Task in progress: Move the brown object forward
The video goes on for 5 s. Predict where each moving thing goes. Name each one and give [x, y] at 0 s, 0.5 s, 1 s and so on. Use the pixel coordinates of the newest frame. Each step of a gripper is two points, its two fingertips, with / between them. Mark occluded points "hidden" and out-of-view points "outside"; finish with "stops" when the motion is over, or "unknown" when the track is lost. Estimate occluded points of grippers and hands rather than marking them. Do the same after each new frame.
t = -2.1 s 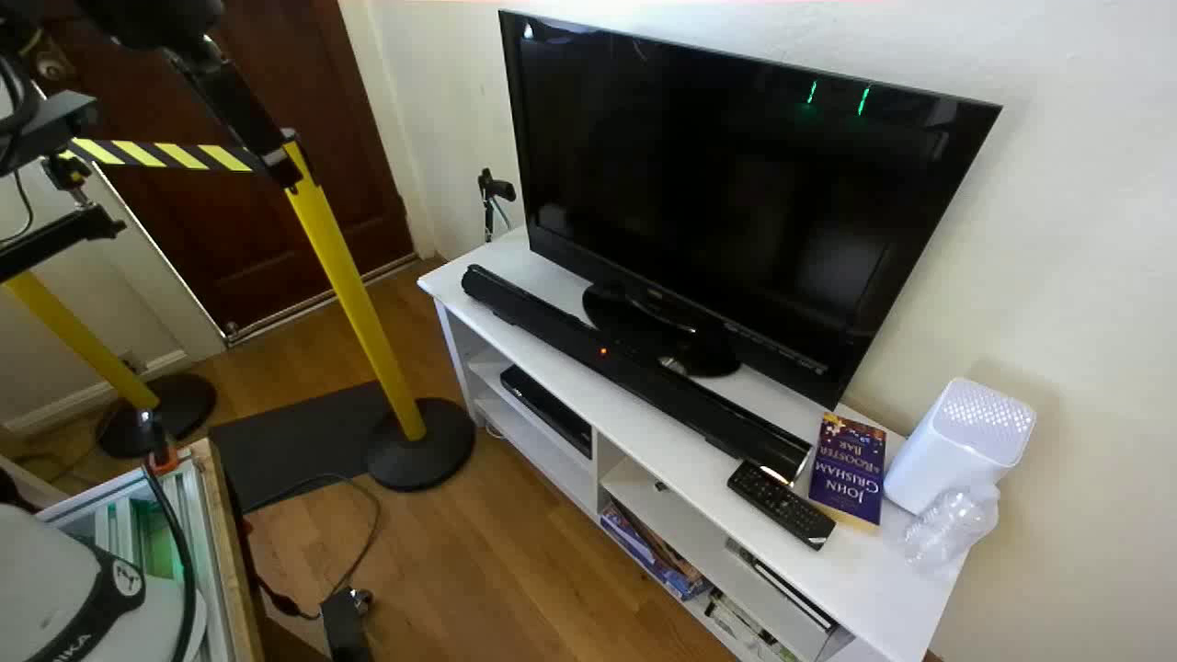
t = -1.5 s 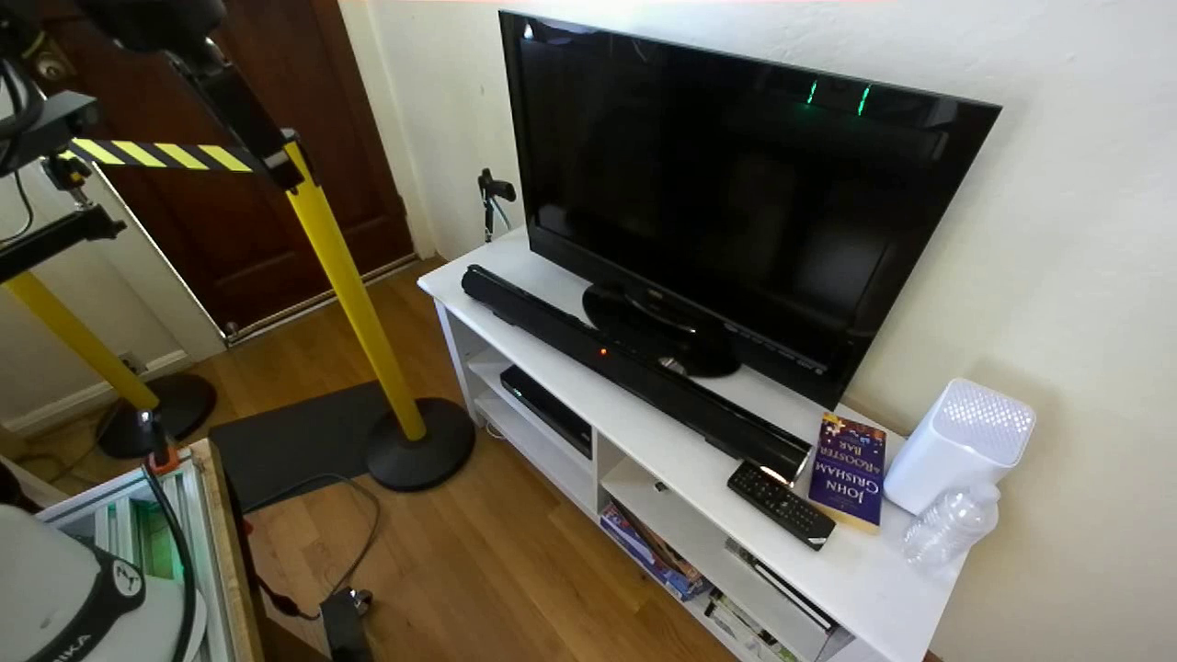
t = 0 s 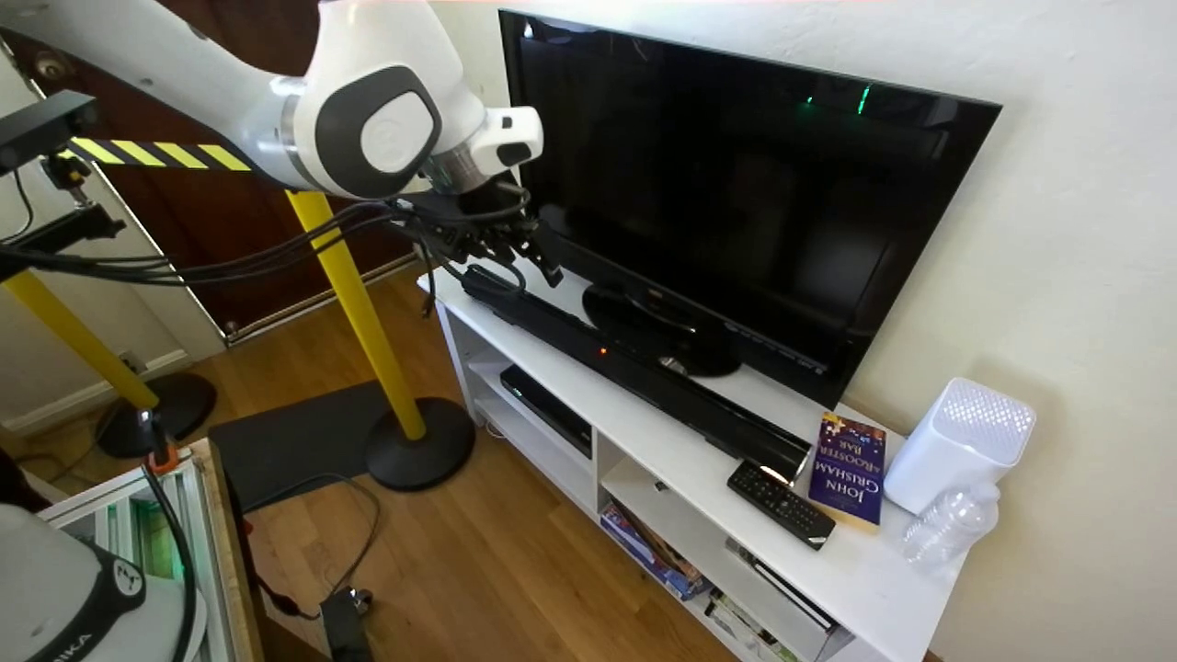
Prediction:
gripper: [558, 281]/[515, 264] [563, 286]/[521, 268] [599, 332]/[557, 312] [643, 340]/[604, 320] [659, 325]/[621, 311] [666, 324]/[629, 311] [670, 326]/[632, 313] [695, 337]/[657, 320] [694, 353]/[657, 334] [692, 361]/[655, 344] [692, 365]/[656, 347]

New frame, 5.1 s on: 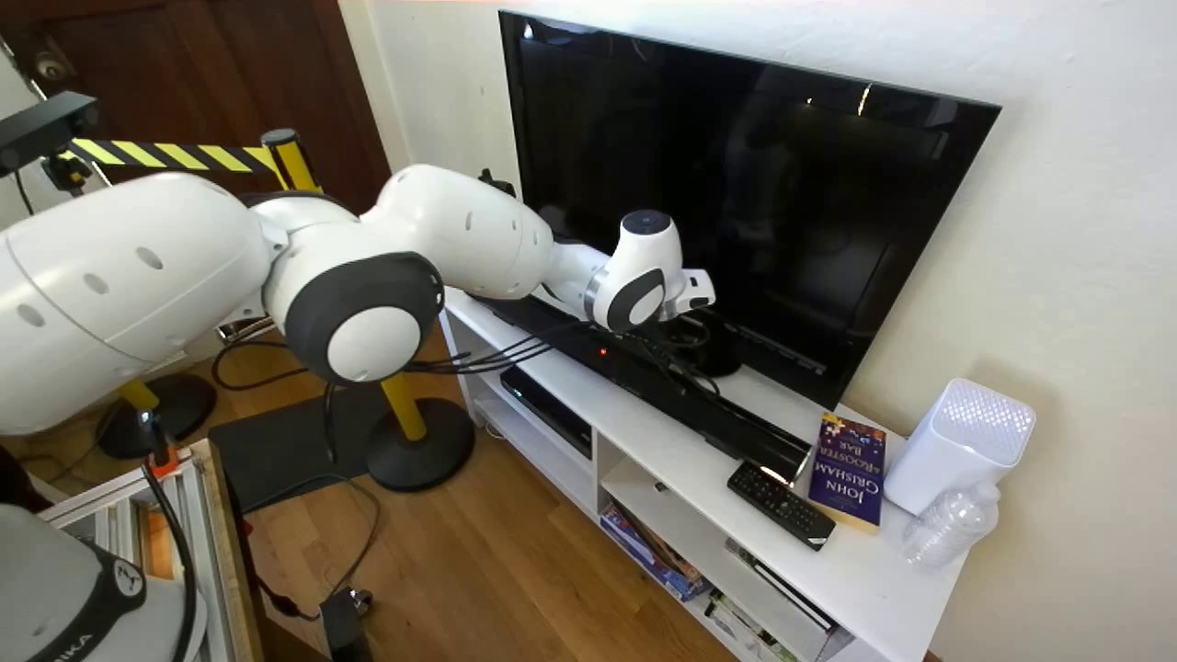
gripper: [692, 369]/[655, 352] [694, 372]/[657, 355] [693, 376]/[656, 360] [696, 375]/[658, 360] [698, 375]/[663, 361] [692, 369]/[675, 363] [682, 361]/[681, 361] [687, 343]/[687, 342] [690, 337]/[689, 337] [700, 356]/[678, 349] [705, 367]/[665, 355]

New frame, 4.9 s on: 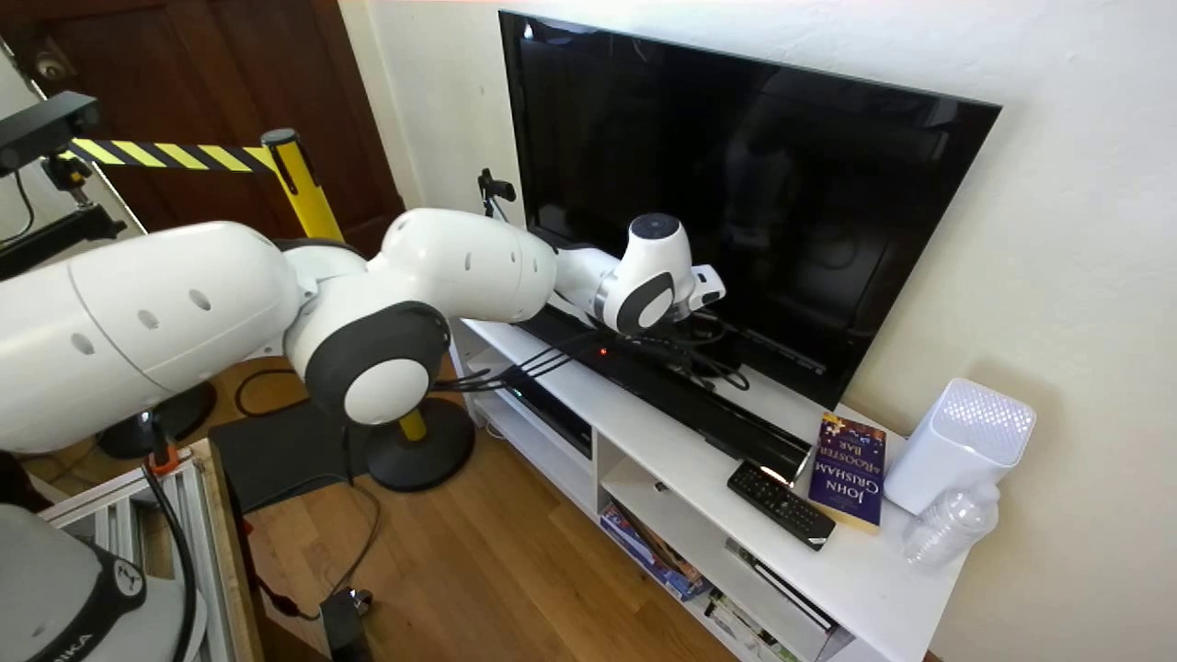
small round brown object: hidden hidden hidden hidden hidden hidden hidden [683, 341] [713, 334] [736, 348] [737, 373]
gripper: [705, 365]/[666, 353] [704, 380]/[663, 367] [698, 382]/[659, 365] [688, 382]/[661, 369] [687, 381]/[662, 368] [687, 377]/[661, 365] [691, 358]/[665, 347] [699, 335]/[672, 325] [722, 327]/[693, 320] [782, 346]/[753, 336] [775, 390]/[753, 374]

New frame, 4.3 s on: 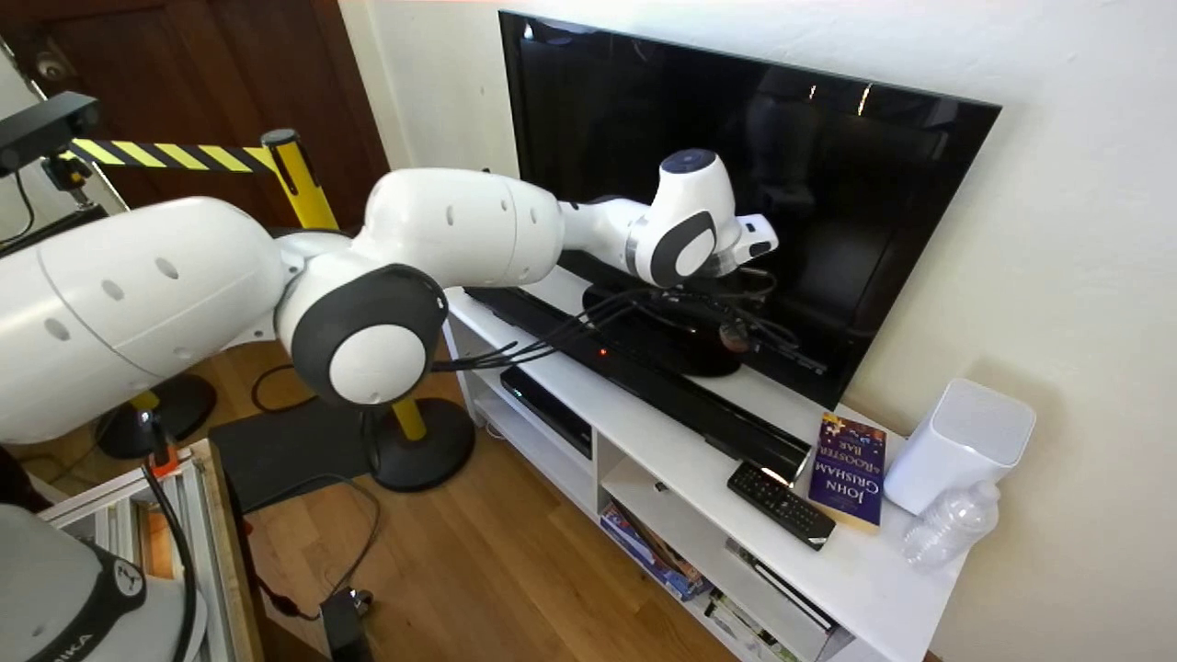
small round brown object: [736, 336] [736, 362] [737, 387] [736, 410] [709, 415] [682, 420] [659, 425] [662, 430] [664, 435] stops
gripper: [754, 334]/[724, 326] [788, 372]/[762, 358] [763, 394]/[744, 377] [751, 411]/[735, 392] [719, 435]/[707, 414] [691, 440]/[673, 419] [675, 425]/[650, 408] [676, 429]/[651, 411] [674, 440]/[648, 423] [682, 442]/[655, 428] [687, 441]/[658, 427]

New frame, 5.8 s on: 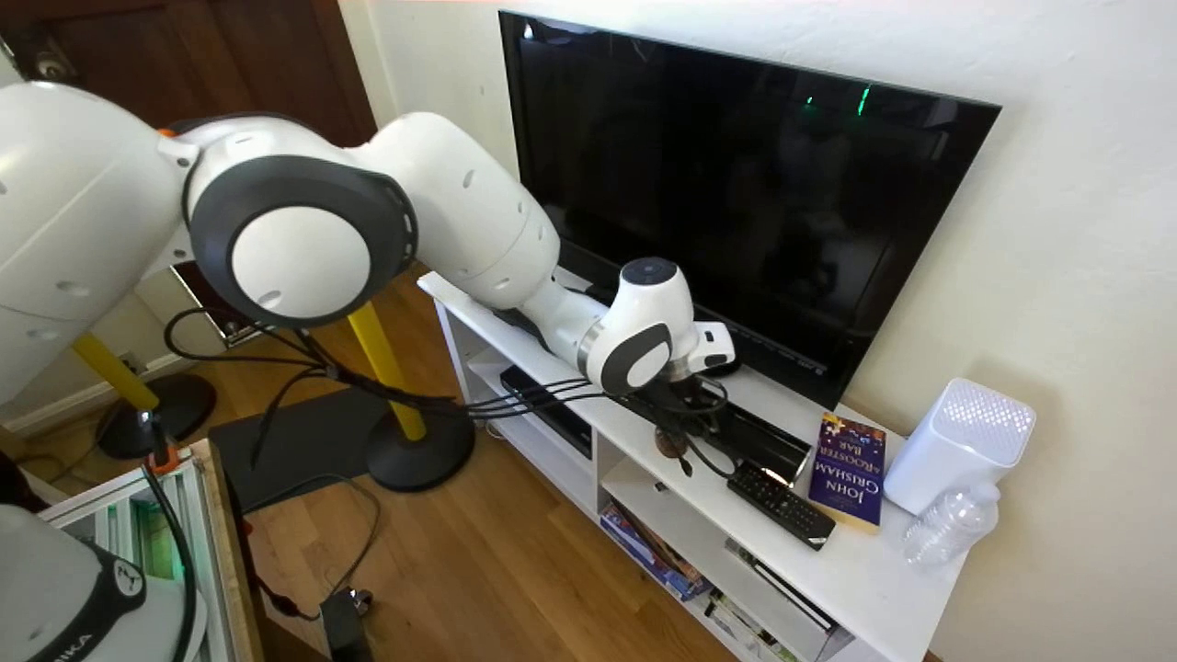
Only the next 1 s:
gripper: [712, 434]/[671, 413] [703, 400]/[664, 372] [657, 400]/[623, 368]

